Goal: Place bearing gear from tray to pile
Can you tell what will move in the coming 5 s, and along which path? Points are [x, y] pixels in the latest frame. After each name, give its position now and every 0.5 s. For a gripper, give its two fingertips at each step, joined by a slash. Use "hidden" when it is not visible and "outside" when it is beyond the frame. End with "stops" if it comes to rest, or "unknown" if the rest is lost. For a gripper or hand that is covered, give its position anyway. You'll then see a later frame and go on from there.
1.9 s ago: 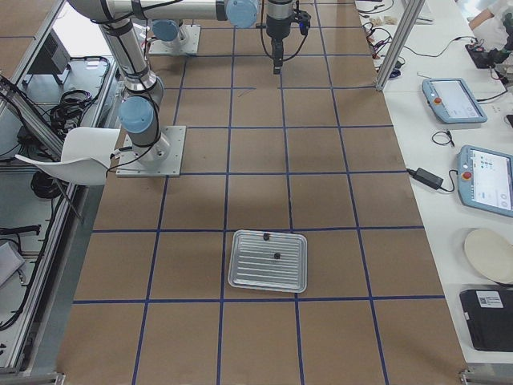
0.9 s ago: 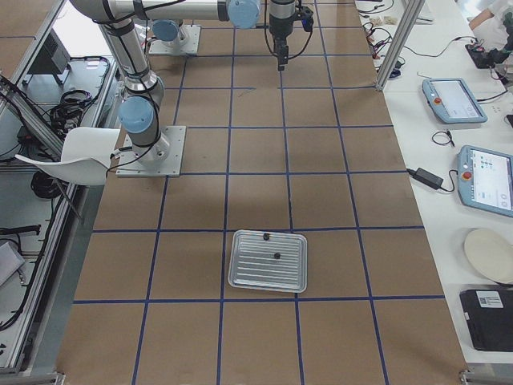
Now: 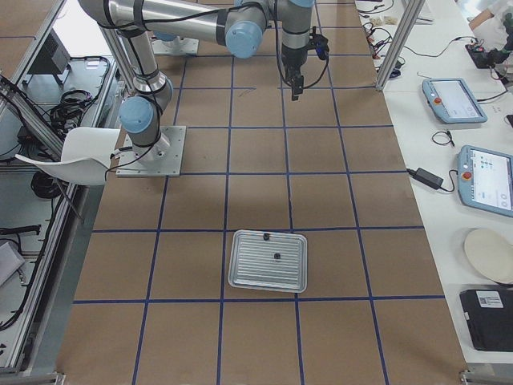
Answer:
small black bearing gear: [277, 256] [277, 256] [277, 256] hidden hidden hidden hidden hidden [285, 180] [275, 123] [267, 92]
robot's right gripper: [288, 80]/[294, 98] [293, 134]/[303, 154] [285, 202]/[297, 225] [272, 238]/[284, 261] [271, 244]/[282, 266] [272, 247]/[280, 265] [274, 253]/[277, 261] [279, 241]/[282, 247] [287, 173]/[289, 178] [279, 111]/[280, 115] [263, 82]/[262, 85]

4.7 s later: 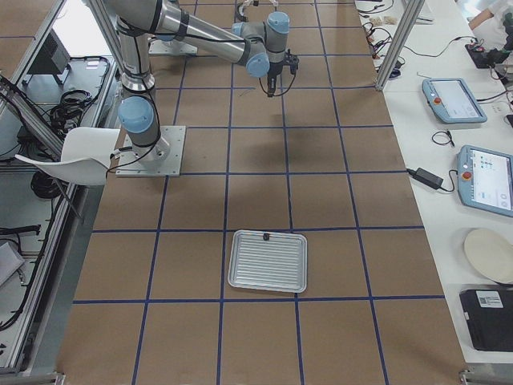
small black bearing gear: [269, 95] [264, 88] [260, 82] [260, 82] [260, 82] [260, 82] [260, 82] [260, 82] [260, 82] [260, 81] [268, 66]
robot's left gripper: outside/[255, 6] outside/[255, 6] outside/[255, 7] [255, 3]/[255, 13] [257, 26]/[255, 37] [258, 47]/[254, 58] [259, 63]/[255, 73] [259, 71]/[255, 80] [258, 76]/[255, 83] [258, 79]/[257, 83] [263, 75]/[262, 78]
robot's right gripper: [270, 93]/[270, 97] [260, 76]/[259, 80] [261, 73]/[260, 80] [278, 82]/[281, 97] [284, 116]/[297, 130] [270, 168]/[290, 182] [253, 214]/[277, 224] [259, 233]/[283, 239] [260, 236]/[281, 241] [260, 237]/[279, 241] [260, 236]/[276, 240]

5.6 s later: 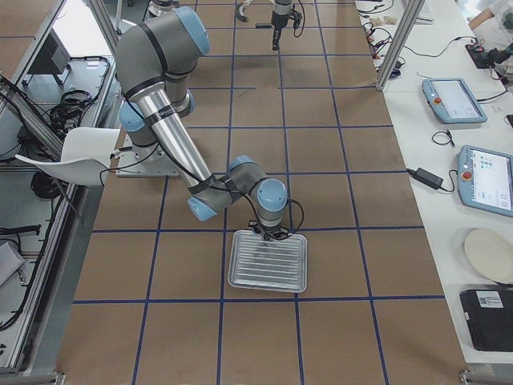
small black bearing gear: [277, 49] [271, 34] [265, 20] [260, 10] [259, 12] hidden hidden hidden hidden hidden hidden
small black bearing gear: [266, 237] [270, 216] [273, 195] [275, 162] [273, 98] [266, 87] [259, 79] stops
robot's left gripper: [274, 46]/[273, 49] [272, 21]/[272, 23] [260, 9]/[260, 11] [255, 8]/[255, 10] [257, 11]/[256, 13] [257, 12]/[257, 15] [260, 8]/[259, 15] [269, 11]/[266, 20] [271, 27]/[268, 36] [267, 48]/[262, 59] [260, 61]/[255, 70]
robot's right gripper: [263, 237]/[272, 240] [265, 236]/[271, 239] [270, 191]/[275, 194] [282, 138]/[286, 142] [273, 94]/[275, 97] [258, 74]/[258, 78] [261, 68]/[261, 76] [281, 57]/[280, 71] [284, 58]/[284, 74] [276, 48]/[277, 64] [279, 55]/[283, 70]

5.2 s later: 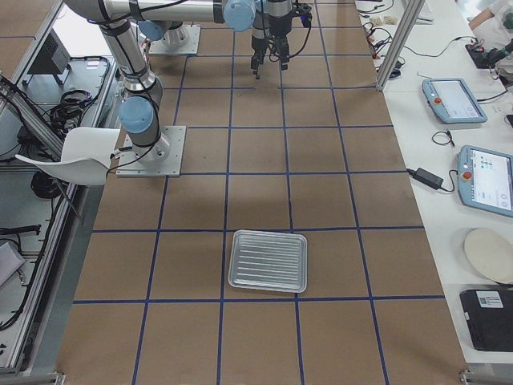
robot's left gripper: [260, 63]/[254, 73] [259, 69]/[254, 77] [257, 72]/[254, 77] [257, 74]/[255, 76] [264, 65]/[262, 68] [275, 35]/[274, 38] [270, 12]/[271, 14] [263, 7]/[263, 9] [260, 8]/[260, 10] stops

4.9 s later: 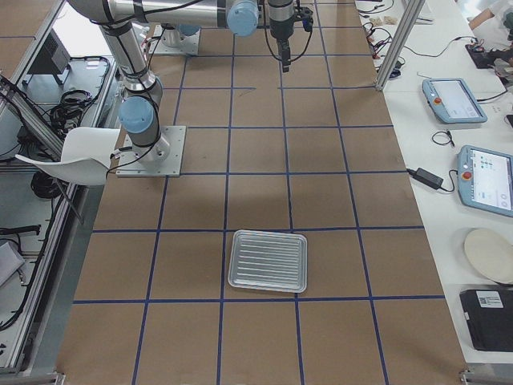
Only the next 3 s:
robot's left gripper: [257, 9]/[258, 10] [257, 9]/[258, 11] [260, 2]/[261, 9] [269, 2]/[270, 10] outside/[268, 7] outside/[257, 4] outside

